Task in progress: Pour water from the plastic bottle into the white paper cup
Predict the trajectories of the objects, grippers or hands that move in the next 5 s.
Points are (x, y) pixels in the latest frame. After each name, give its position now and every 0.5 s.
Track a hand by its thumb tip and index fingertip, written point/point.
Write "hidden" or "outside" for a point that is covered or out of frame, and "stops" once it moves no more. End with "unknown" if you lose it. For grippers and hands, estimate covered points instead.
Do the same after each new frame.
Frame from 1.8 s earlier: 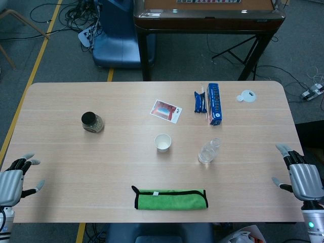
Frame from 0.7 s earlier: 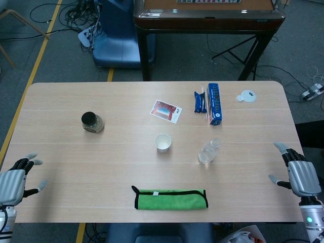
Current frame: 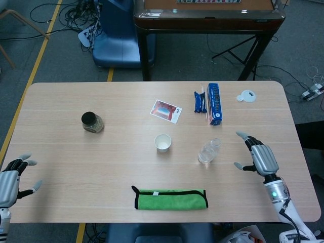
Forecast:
clear plastic bottle: (209, 151) (209, 151) (207, 152) (205, 152) (203, 152) (204, 149) (205, 137) (195, 133) (187, 130) stops
left robot hand: (41, 181)/(36, 163) (38, 182)/(33, 164) (35, 183)/(30, 165) (33, 183)/(27, 165) (32, 184)/(26, 166) (32, 183)/(25, 165) (31, 183)/(25, 165) stops
right robot hand: (234, 163)/(236, 133) (220, 162)/(221, 133) (207, 162)/(207, 135) (200, 162)/(199, 139) (196, 161)/(196, 144) (198, 157)/(198, 140) (202, 145)/(200, 129) (196, 139)/(193, 124) (190, 134)/(187, 121) (187, 133)/(183, 120) (188, 132)/(182, 120)

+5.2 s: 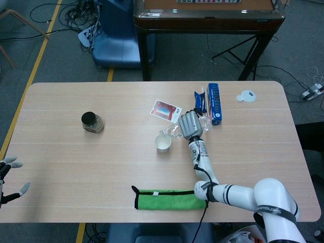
clear plastic bottle: (187, 127) (190, 125) (191, 125) (191, 126) (188, 131) (186, 136) (191, 141) (197, 145) stops
right robot hand: (189, 132)/(182, 119) (190, 131)/(183, 119) (190, 131)/(183, 119) (191, 132)/(184, 120) (190, 136)/(185, 122) (188, 142)/(185, 125) (187, 150)/(187, 131) (192, 153)/(193, 135) (194, 156)/(195, 136) (199, 157)/(198, 130) (215, 160)/(210, 131)

